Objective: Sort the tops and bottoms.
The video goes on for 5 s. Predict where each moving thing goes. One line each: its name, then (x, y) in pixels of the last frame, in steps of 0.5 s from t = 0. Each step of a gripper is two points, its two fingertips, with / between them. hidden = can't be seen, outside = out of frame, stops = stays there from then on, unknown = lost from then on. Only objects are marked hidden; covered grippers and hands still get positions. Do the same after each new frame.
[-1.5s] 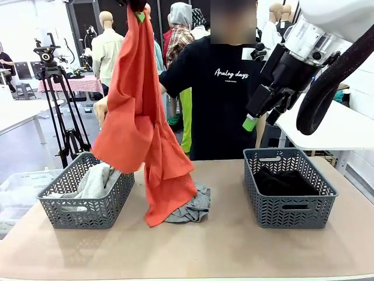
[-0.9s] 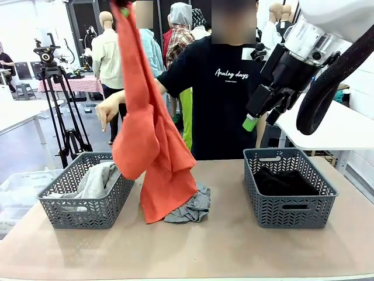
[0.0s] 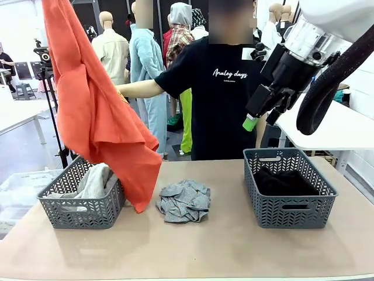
orange shirt with yellow print: (100, 110) (86, 105) (72, 100) (58, 95) (70, 115) (62, 111) (60, 117) (54, 132) (50, 140) (51, 146) (60, 158)
robot's left gripper: outside outside outside outside outside outside outside (15, 51)/(14, 51) (32, 62)/(30, 62) (38, 67)/(37, 67) (77, 95)/(76, 95)

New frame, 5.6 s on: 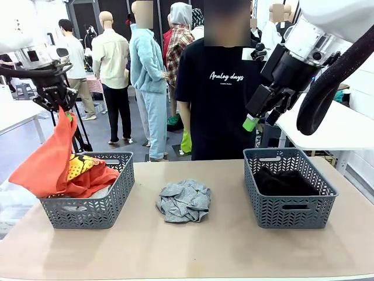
orange shirt with yellow print: (60, 167) (65, 172) (68, 175) (70, 176) (71, 176) (71, 174) (71, 174) (75, 171) (73, 168) (75, 176) (75, 176)
robot's left gripper: (71, 122)/(70, 122) (92, 141)/(91, 141) (111, 153)/(110, 153) (104, 169)/(104, 169) (105, 166)/(103, 166) (111, 156)/(101, 156) (108, 151)/(90, 150) (116, 139)/(99, 147) (107, 128)/(92, 141) (105, 116)/(90, 129) (104, 118)/(88, 128)

